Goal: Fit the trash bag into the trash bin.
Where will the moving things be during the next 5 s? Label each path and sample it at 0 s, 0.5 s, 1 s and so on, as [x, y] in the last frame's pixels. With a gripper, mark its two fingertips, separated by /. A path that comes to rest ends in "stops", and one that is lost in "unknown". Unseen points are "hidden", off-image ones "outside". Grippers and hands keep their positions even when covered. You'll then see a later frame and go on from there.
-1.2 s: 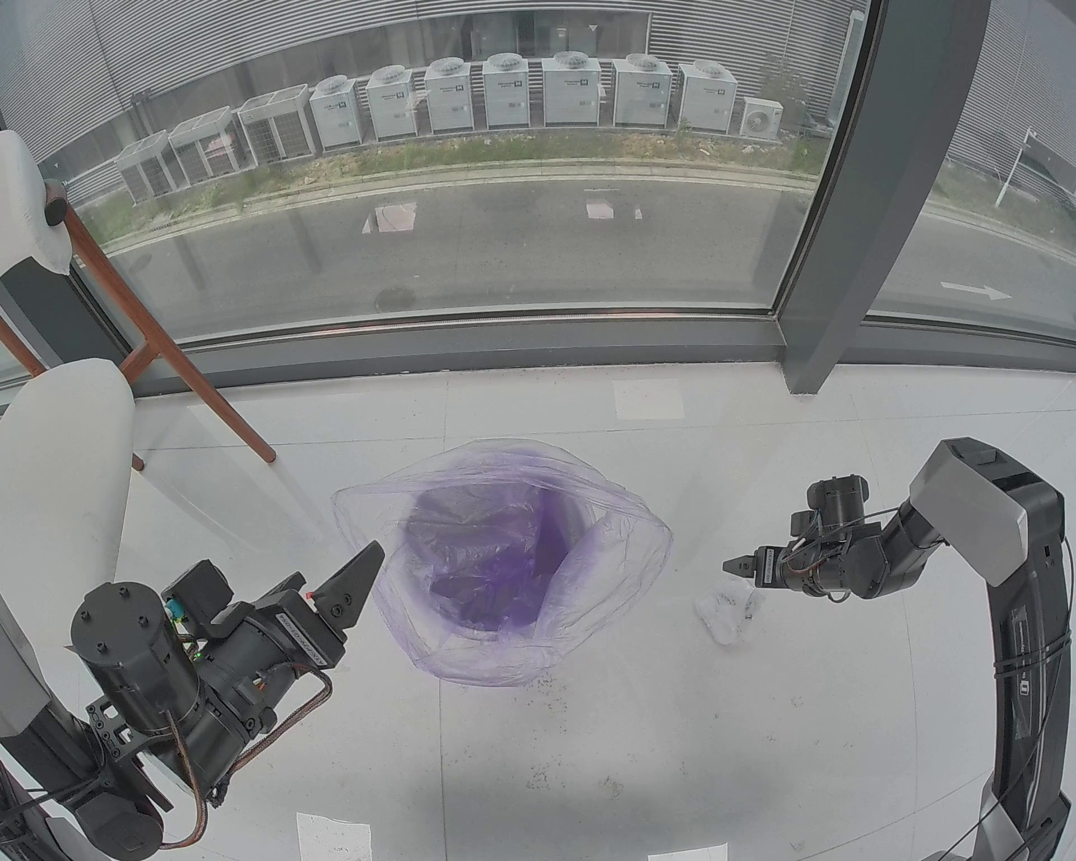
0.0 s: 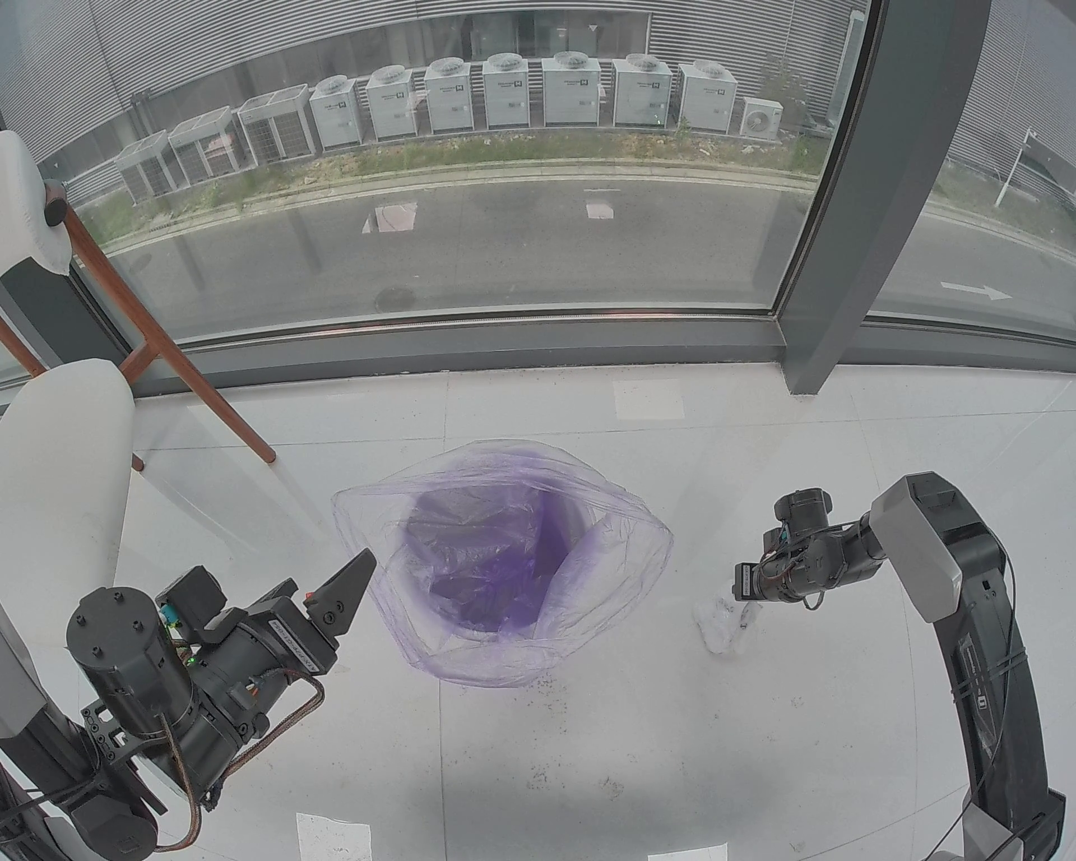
crumpled white plastic bag: [725, 624] [748, 583] [770, 473] [615, 412] [519, 449] [507, 523] [502, 551] [502, 544] [509, 547] [514, 554] [514, 576]
robot's left gripper: [293, 586]/[367, 559] [294, 584]/[368, 557] [294, 582]/[368, 556] [285, 580]/[361, 553] [280, 581]/[357, 553] [278, 592]/[353, 566] [274, 600]/[350, 575] [274, 600]/[350, 575] [269, 597]/[344, 570] stops
robot's right gripper: [735, 592]/[738, 592] [754, 552]/[758, 552] [783, 424]/[786, 426] [634, 356]/[638, 359] [544, 402]/[548, 404] [528, 516]/[531, 515] [523, 544]/[527, 543] [503, 483]/[507, 481] [521, 517]/[524, 515] [532, 542]/[544, 532] [500, 537]/[558, 486]

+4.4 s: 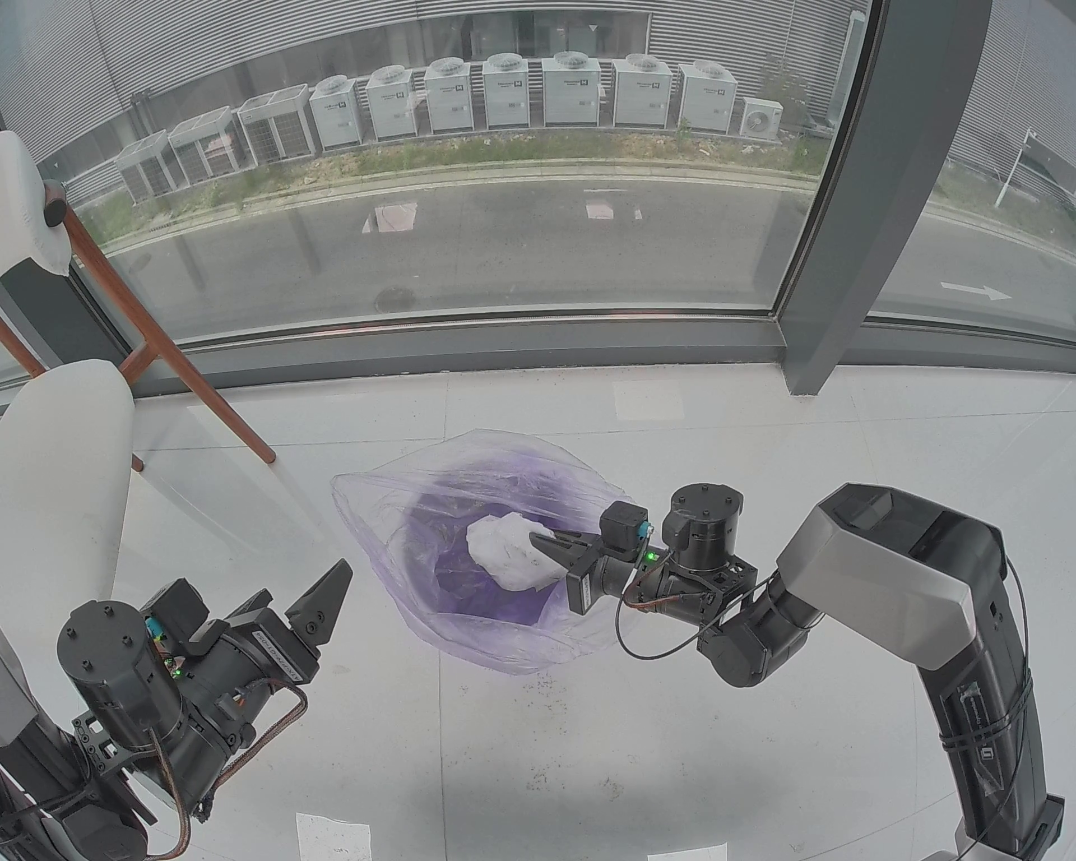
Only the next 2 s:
crumpled white plastic bag: [514, 550] [514, 572] [514, 585] stops
robot's left gripper: [268, 596]/[343, 569] [268, 596]/[343, 569] [249, 573]/[320, 542] [124, 510]/[176, 464] [60, 601]/[115, 588]
robot's right gripper: [534, 537]/[537, 534] [501, 544]/[558, 494] [539, 505]/[606, 464] [815, 484]/[878, 464] [986, 587]/[1038, 560]

